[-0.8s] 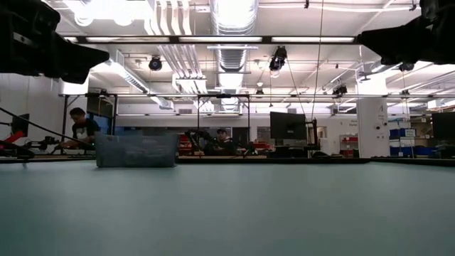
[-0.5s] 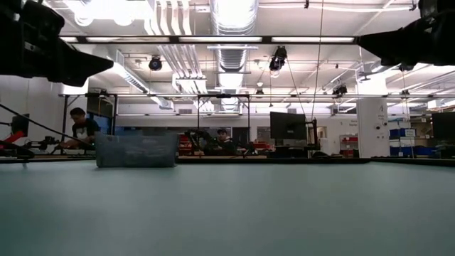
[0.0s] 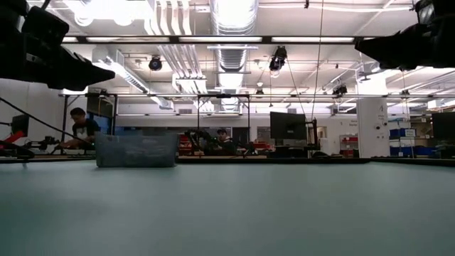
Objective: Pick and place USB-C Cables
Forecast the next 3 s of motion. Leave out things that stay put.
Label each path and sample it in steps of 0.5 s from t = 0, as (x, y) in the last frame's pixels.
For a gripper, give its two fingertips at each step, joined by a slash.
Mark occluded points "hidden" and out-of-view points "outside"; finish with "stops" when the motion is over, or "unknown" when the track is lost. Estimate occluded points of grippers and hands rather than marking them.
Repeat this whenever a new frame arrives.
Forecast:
robot's left gripper: (110, 78)/(110, 78) (110, 87)/(110, 87) (110, 93)/(110, 93) (110, 98)/(110, 98) stops

